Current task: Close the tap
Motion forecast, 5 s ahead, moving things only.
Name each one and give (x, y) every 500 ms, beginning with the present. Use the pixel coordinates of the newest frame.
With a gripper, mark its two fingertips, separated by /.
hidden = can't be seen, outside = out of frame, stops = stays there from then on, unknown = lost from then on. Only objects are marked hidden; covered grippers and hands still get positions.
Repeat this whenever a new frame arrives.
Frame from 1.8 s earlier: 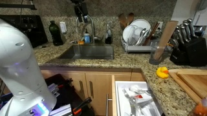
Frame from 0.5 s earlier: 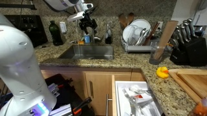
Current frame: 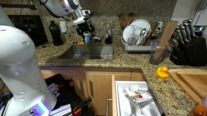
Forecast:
gripper: (93, 36)/(85, 39) (90, 41)/(81, 43) (88, 42)/(79, 44) (86, 47)/(77, 50) (97, 44)/(89, 48) (97, 41)/(91, 46) (106, 37)/(103, 44) (105, 37)/(103, 43) (107, 34)/(107, 41) (102, 30)/(103, 37) (100, 28)/(101, 35)

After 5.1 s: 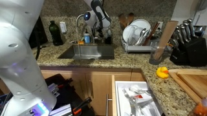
gripper: (101, 29)/(103, 36) (101, 24)/(101, 31) (101, 25)/(101, 32) (105, 33)/(104, 40) (102, 33)/(103, 39) (102, 31)/(102, 37) (100, 28)/(99, 34) (101, 31)/(100, 38) (101, 31)/(101, 38) (104, 30)/(104, 37) (105, 31)/(106, 38)

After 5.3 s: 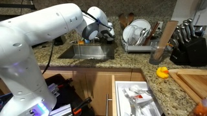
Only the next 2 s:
gripper: (105, 31)/(106, 38) (99, 29)/(100, 36) (99, 28)/(100, 35) (99, 28)/(100, 35) (99, 26)/(100, 33)

